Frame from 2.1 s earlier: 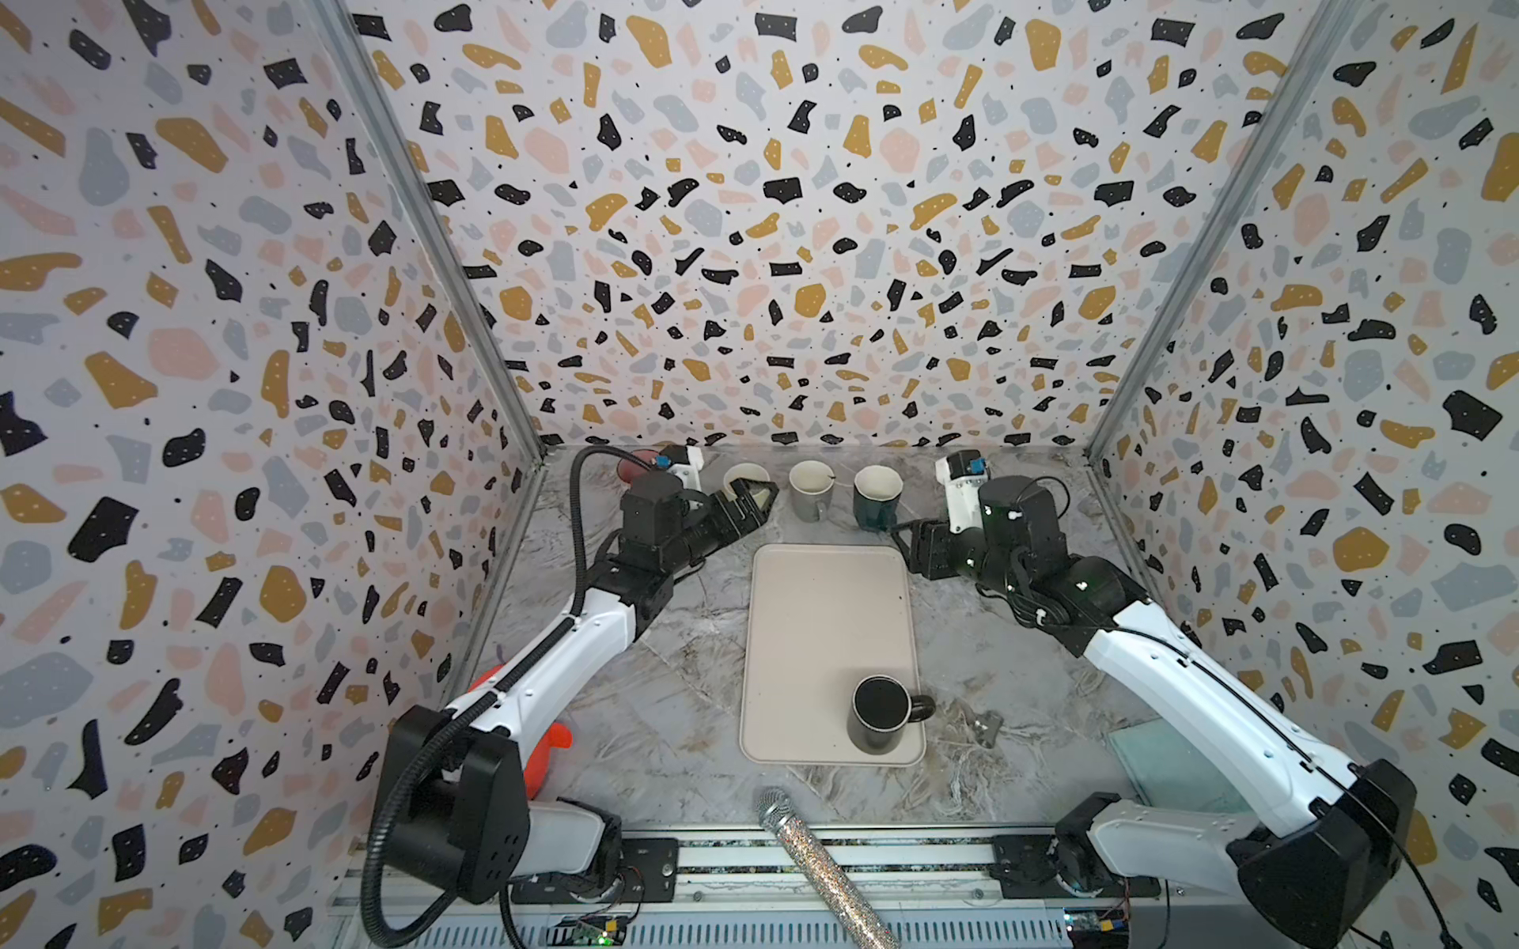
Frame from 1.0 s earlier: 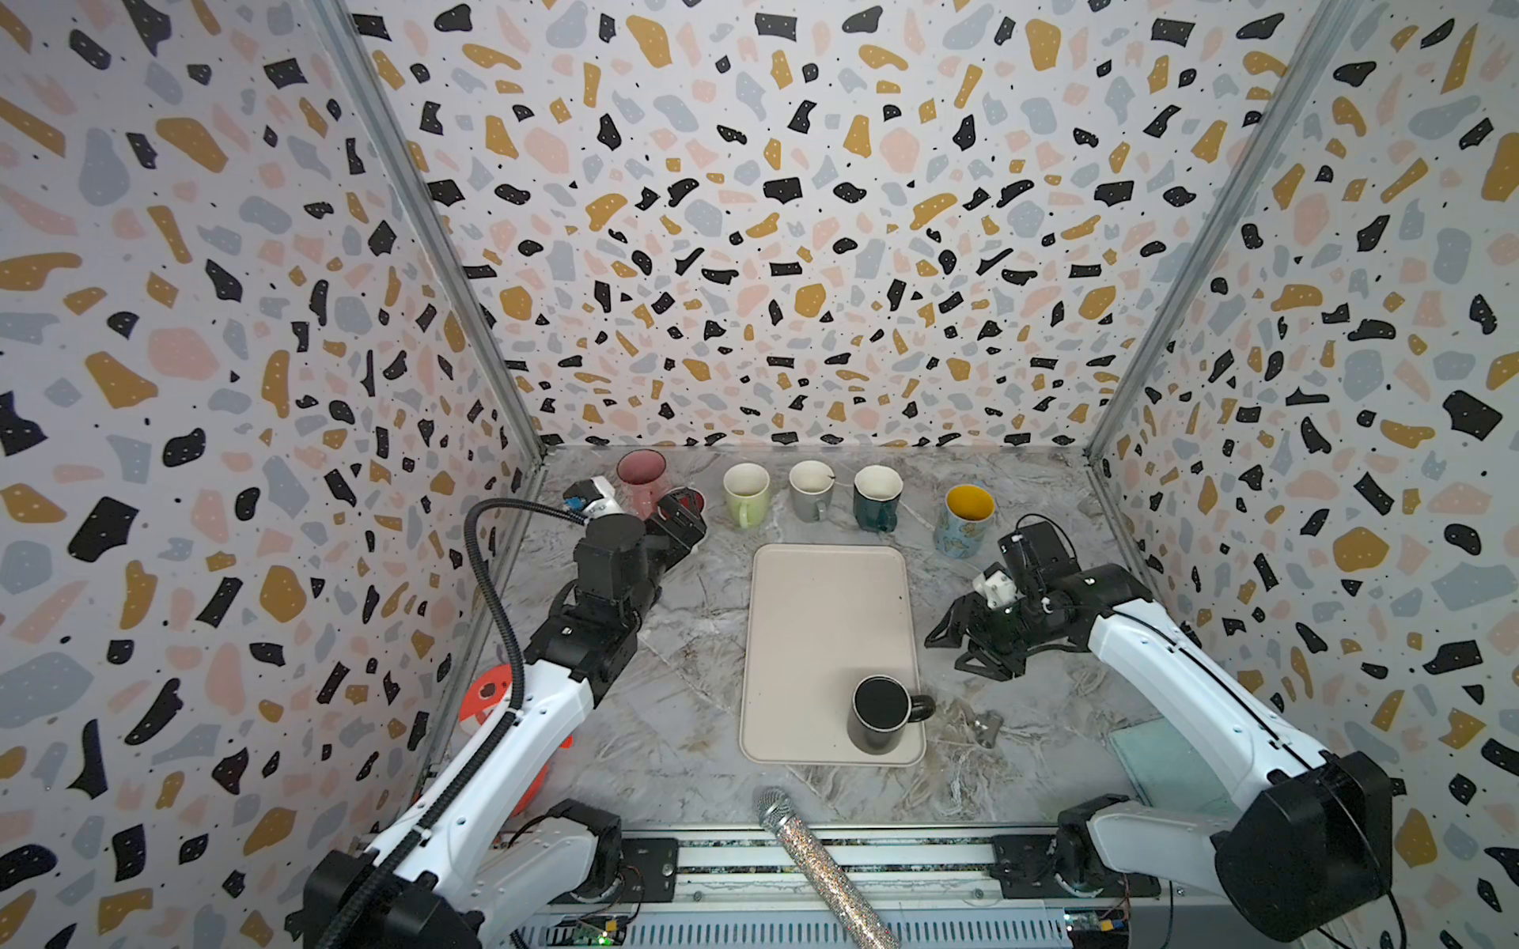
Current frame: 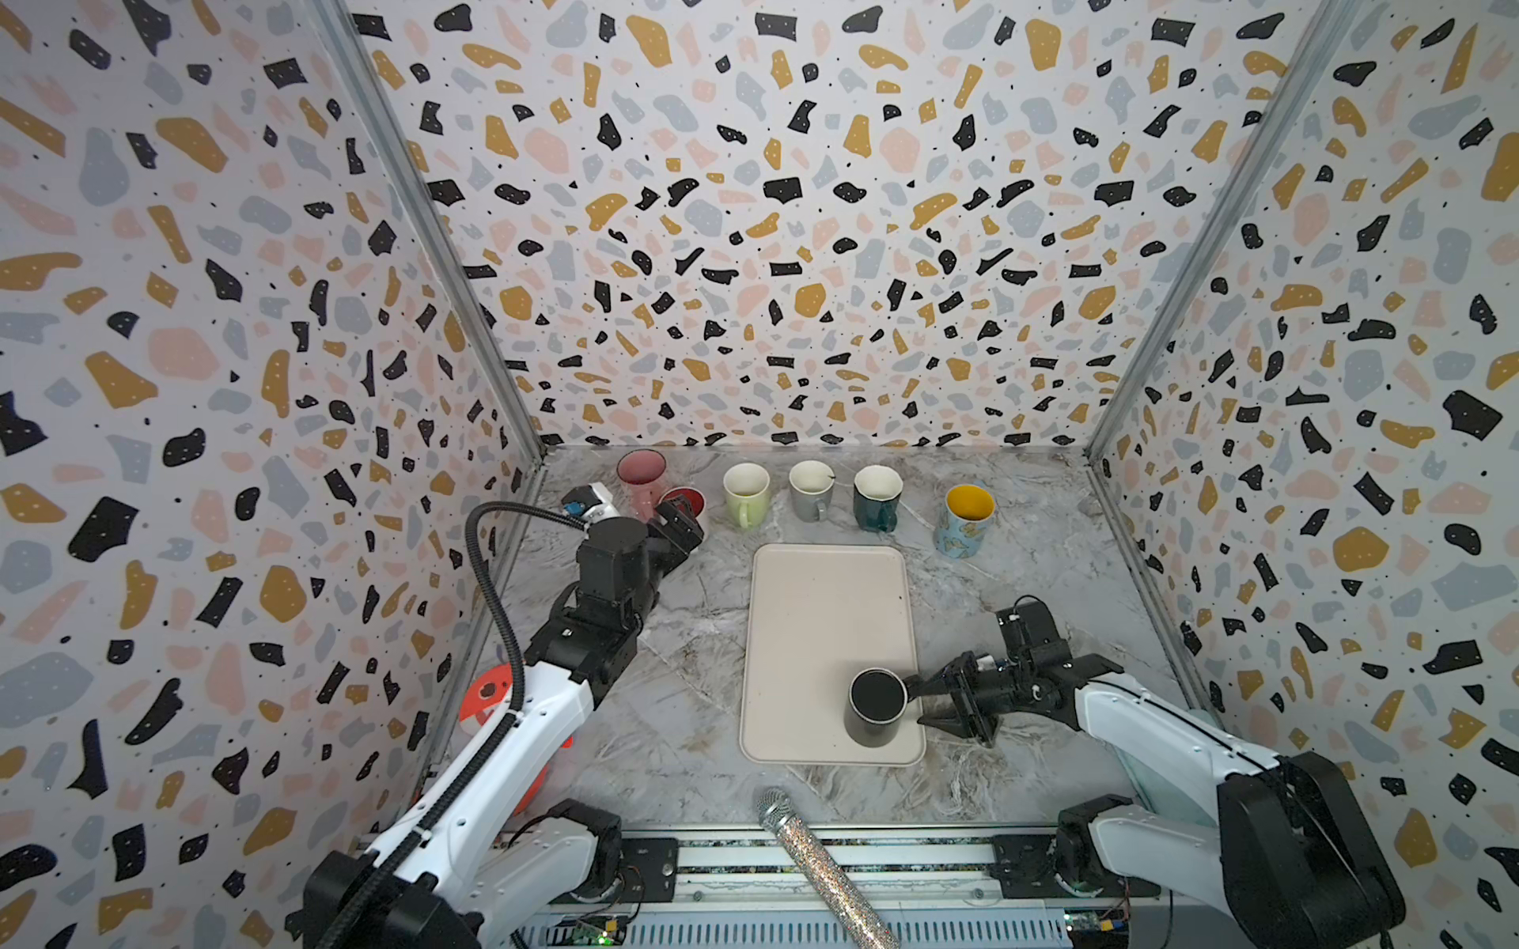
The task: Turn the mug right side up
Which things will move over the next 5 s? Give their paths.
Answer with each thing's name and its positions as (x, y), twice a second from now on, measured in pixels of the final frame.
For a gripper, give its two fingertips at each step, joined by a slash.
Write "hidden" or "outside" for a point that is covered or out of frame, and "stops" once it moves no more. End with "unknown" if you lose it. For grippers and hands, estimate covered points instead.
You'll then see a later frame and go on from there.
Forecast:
black mug: (878, 707) (877, 703) (876, 699) (877, 697) (885, 683) (879, 642) (861, 614) (843, 619) (832, 616) stops
left gripper: (700, 517)/(672, 503) (700, 519)/(672, 503) (701, 520)/(672, 503) (703, 519)/(674, 503) (707, 516)/(681, 497) (716, 498)/(691, 486) (743, 488)/(719, 481) (783, 517)/(759, 503) (797, 548)/(778, 530) (807, 569)/(793, 546) (812, 581)/(802, 555)
right gripper: (919, 721)/(907, 690) (913, 696)/(901, 671) (906, 678)/(894, 657) (899, 671)/(887, 652) (892, 650)/(881, 632) (875, 611)/(867, 594) (843, 591)/(840, 574) (807, 610)/(816, 591) (795, 610)/(807, 591) stops

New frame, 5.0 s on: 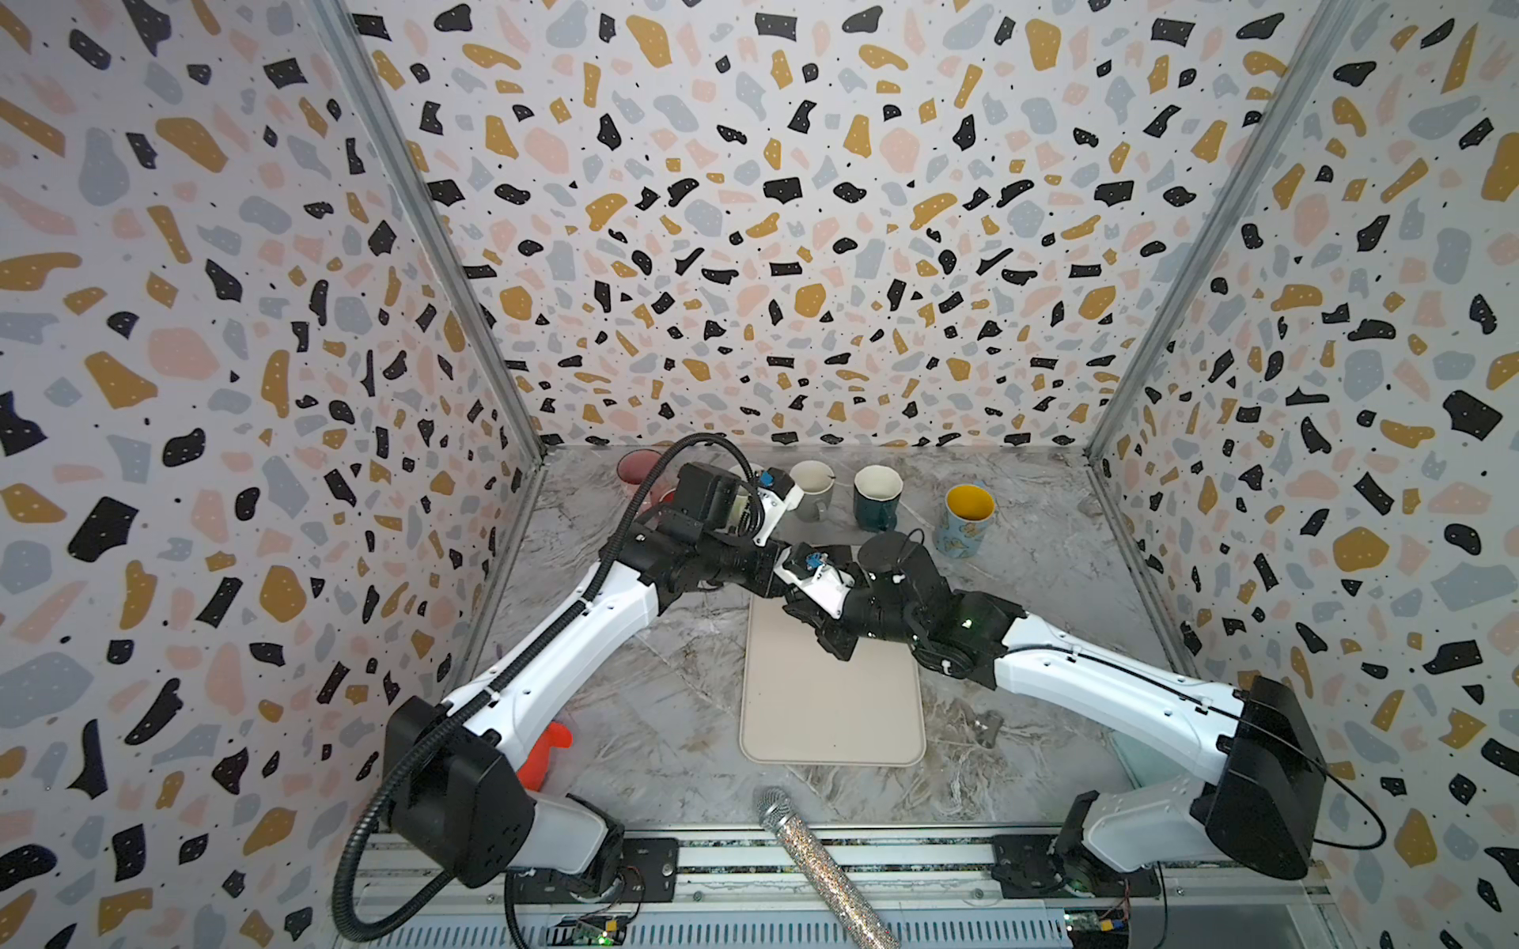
black mug: (824, 617) (809, 615) (809, 603) (793, 589) (759, 574) (724, 567) stops
left gripper: (812, 581)/(802, 555) (812, 601)/(807, 573) (814, 591)/(809, 565) (796, 583)/(792, 561) (762, 572)/(750, 553) (729, 560)/(710, 553) (724, 555)/(705, 550) (724, 559)/(705, 555) (724, 562)/(705, 560) (729, 567)/(702, 564) (740, 574)/(694, 568)
right gripper: (788, 610)/(800, 591) (788, 605)/(803, 584) (807, 603)/(826, 572) (829, 589)/(858, 566) (845, 579)/(876, 562) (850, 579)/(881, 562) (852, 577)/(883, 560) (856, 575)/(887, 558) stops

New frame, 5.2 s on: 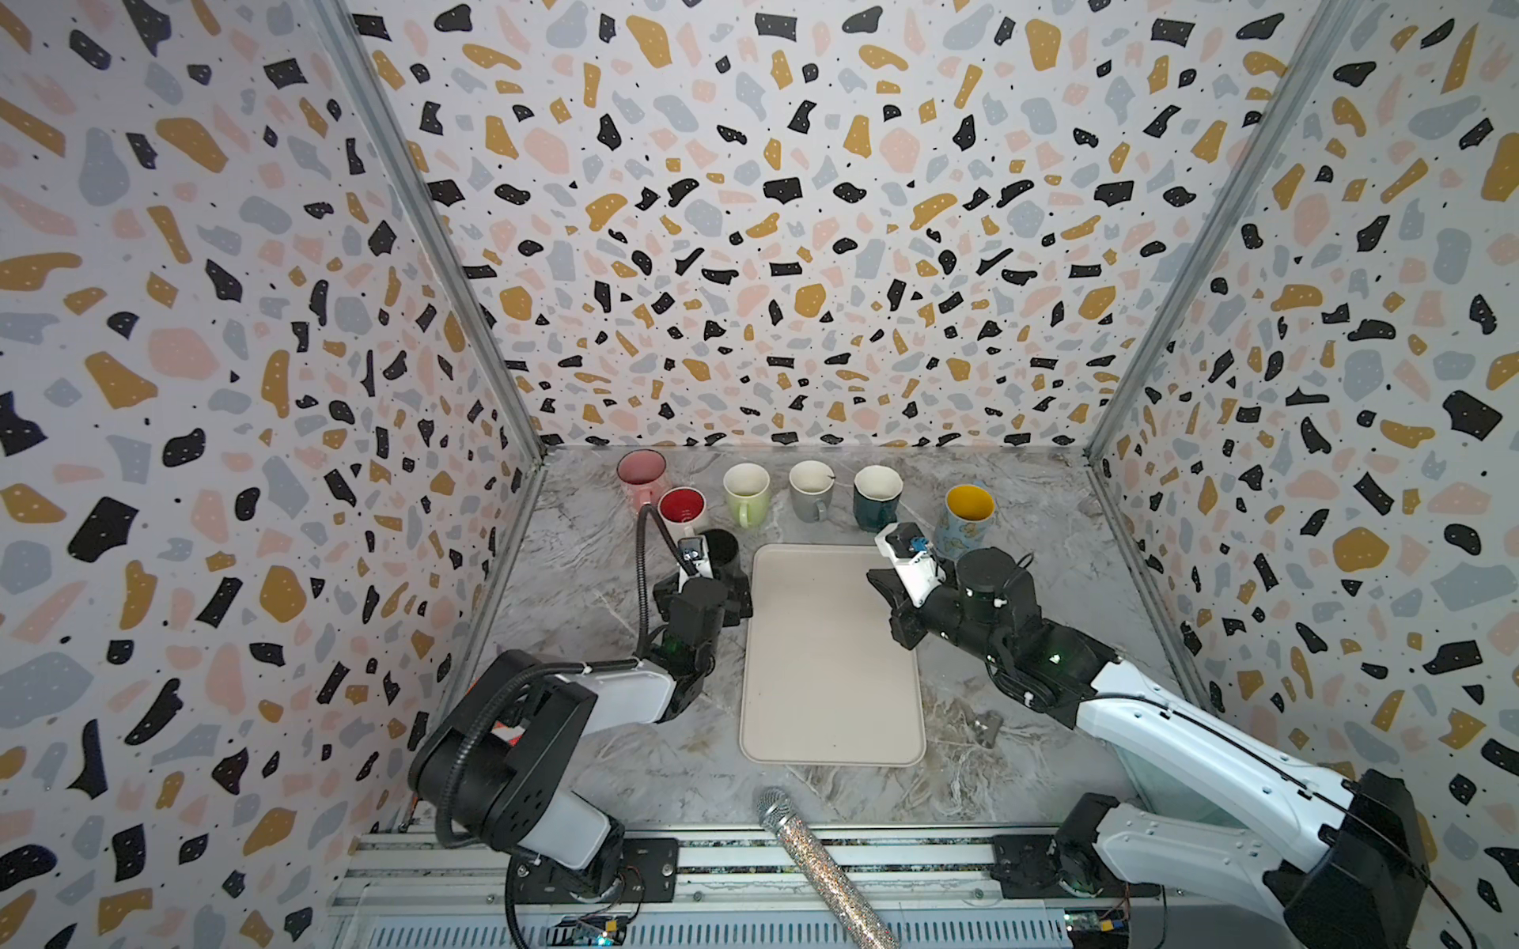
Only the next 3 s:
left gripper: (745, 577)/(691, 569) (684, 550)/(610, 569) (635, 577)/(555, 604) stops
right gripper: (866, 577)/(900, 558) (922, 552)/(954, 540) (976, 575)/(995, 559) (991, 588)/(1021, 578) stops

